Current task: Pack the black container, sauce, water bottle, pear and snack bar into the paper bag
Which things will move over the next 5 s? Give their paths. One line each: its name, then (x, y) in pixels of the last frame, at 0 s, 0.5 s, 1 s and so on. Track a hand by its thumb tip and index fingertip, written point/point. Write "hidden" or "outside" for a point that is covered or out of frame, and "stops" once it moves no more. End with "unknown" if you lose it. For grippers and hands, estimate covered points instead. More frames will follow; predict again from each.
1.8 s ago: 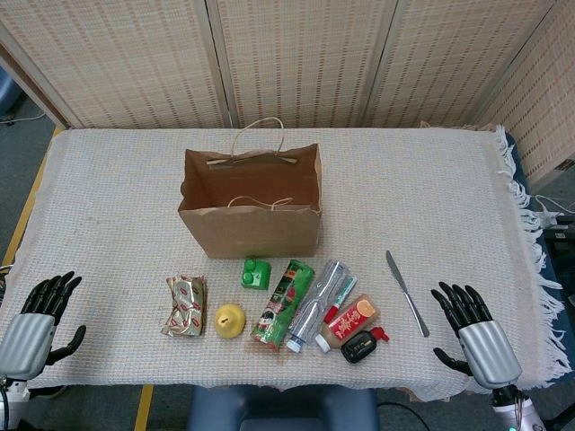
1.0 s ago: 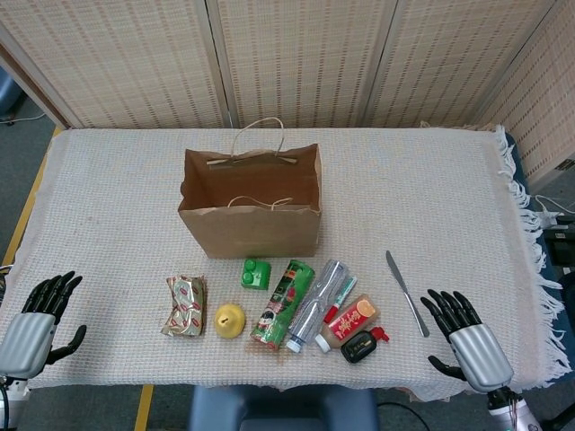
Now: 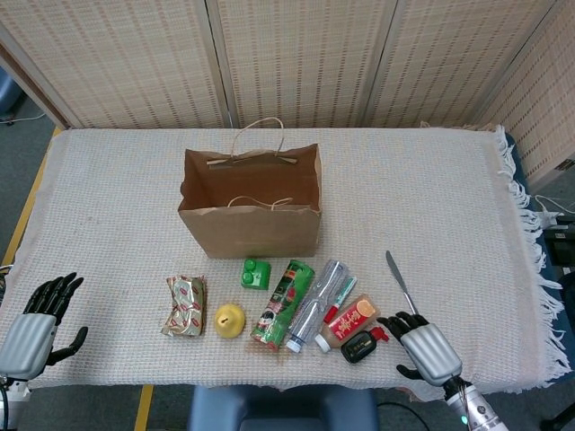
black container with red cap: (362, 345) (362, 345) (362, 345) (363, 345) (366, 344) (382, 332) (397, 314) stops
right robot hand: (398, 366)/(377, 319) (377, 365)/(354, 320) (357, 363)/(332, 320) (345, 361)/(318, 319) (350, 356)/(326, 312) (374, 340)/(354, 295) (401, 329)/(384, 282) (407, 348)/(383, 294) (402, 350)/(377, 296) (397, 340)/(380, 302) (397, 333)/(384, 301)

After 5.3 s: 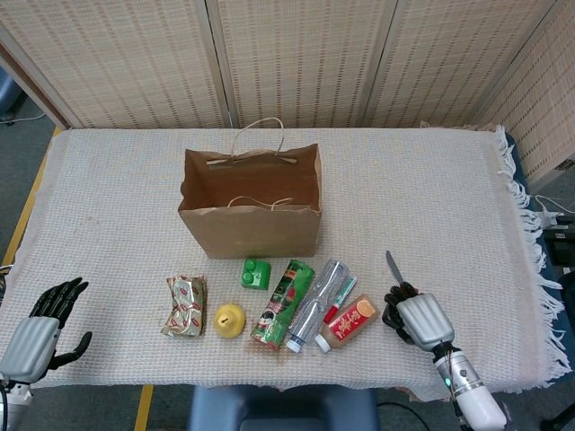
black container with red cap: (395, 311) (363, 226) (302, 181) (283, 184) hidden hidden hidden hidden hidden hidden hidden
right robot hand: (398, 330)/(386, 298) (358, 248)/(352, 211) (298, 204)/(292, 160) (283, 205)/(274, 143) (304, 221)/(297, 153) (375, 301)/(353, 239) (389, 353)/(351, 301) (367, 347)/(333, 297) (375, 355)/(339, 304) (372, 355)/(336, 304) (364, 352)/(334, 309)

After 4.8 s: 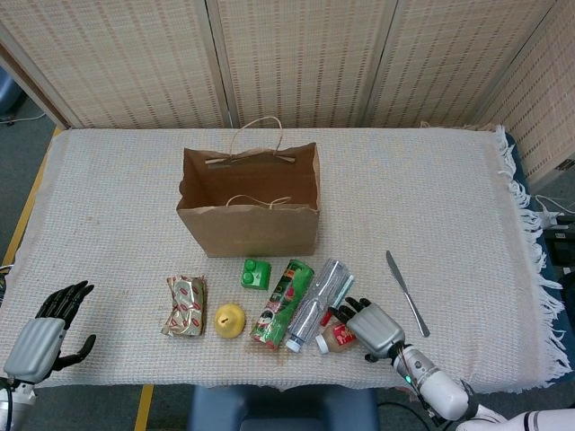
sauce bottle with red label: (350, 333) (355, 330) (343, 281) (299, 213) (271, 170) hidden hidden hidden hidden hidden hidden
clear water bottle: (317, 304) (316, 304) (316, 304) (316, 304) (316, 304) (316, 304) (316, 304) (316, 304) (316, 304) (318, 306) (332, 320)
marker with red cap: (337, 301) (337, 301) (337, 301) (337, 301) (337, 301) (337, 301) (337, 301) (337, 301) (337, 301) (339, 302) (367, 335)
right robot hand: (366, 357)/(329, 309) (360, 344)/(342, 310) (345, 297)/(335, 261) (300, 232)/(298, 190) (271, 189)/(271, 146) (256, 189)/(249, 125) (296, 219)/(287, 155) (361, 313)/(331, 262) (342, 336)/(299, 292) (331, 337)/(282, 298) (325, 334)/(284, 296)

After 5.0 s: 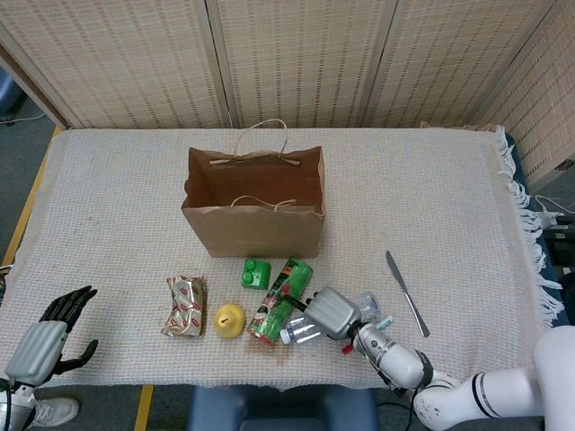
clear water bottle: (332, 320) (316, 284) (287, 205) (264, 180) hidden (295, 193) stops
marker with red cap: (367, 335) (382, 356) stops
left robot hand: (96, 340)/(96, 290) (97, 341)/(97, 291) (98, 342)/(99, 292) (97, 342)/(98, 292) (97, 343)/(98, 292) (99, 344)/(100, 294) (109, 342)/(114, 292) (147, 357)/(166, 312) (194, 361)/(221, 321) (228, 354)/(257, 317) (235, 339)/(263, 304)
right robot hand: (325, 334)/(284, 296) (310, 297)/(294, 264) (279, 216)/(272, 181) (256, 197)/(247, 155) (252, 186)/(245, 124) (329, 231)/(332, 162) (421, 295)/(435, 234) (444, 321)/(461, 263) (440, 322)/(455, 264) stops

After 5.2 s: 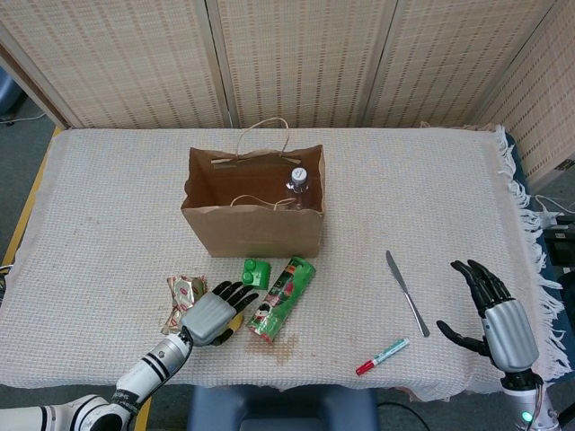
yellow pear: (228, 320) (225, 311) (199, 289) (136, 226) (191, 185) (239, 177) (242, 191) (234, 208) stops
left robot hand: (232, 330)/(258, 295) (225, 326)/(244, 298) (199, 305)/(215, 276) (146, 241)/(148, 204) (201, 202)/(207, 162) (247, 192)/(255, 156) (231, 196)/(241, 160) (179, 215)/(189, 176) (110, 289)/(116, 245) (138, 333)/(148, 286) (162, 337)/(176, 294)
right robot hand: (438, 321)/(451, 263) (436, 322)/(449, 264) (438, 322)/(451, 263) (435, 324)/(448, 265) (432, 324)/(444, 266) (433, 323)/(444, 264) (433, 323)/(444, 265) (433, 325)/(443, 266) stops

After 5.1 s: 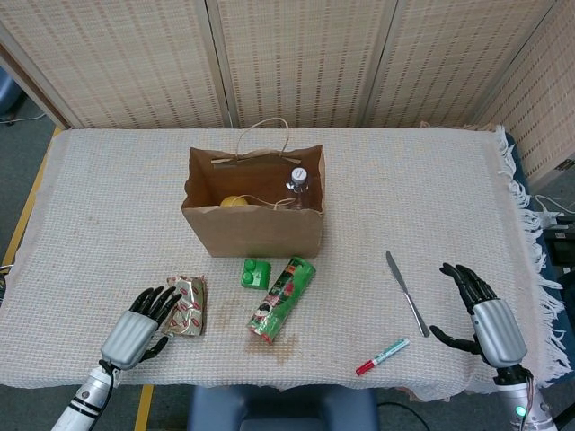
gold and red snack bar: (185, 306) (185, 306) (187, 303) (187, 294) (151, 277) (102, 246) (100, 197) (176, 168) (230, 177) (245, 198) (245, 207)
left robot hand: (167, 338)/(181, 295) (179, 341)/(195, 301) (190, 333)/(204, 294) (193, 321)/(206, 291) (151, 289)/(156, 270) (95, 249)/(92, 232) (87, 203)/(82, 179) (163, 172)/(164, 141) (225, 174)/(226, 140) (244, 182)/(240, 136) (234, 181)/(223, 126)

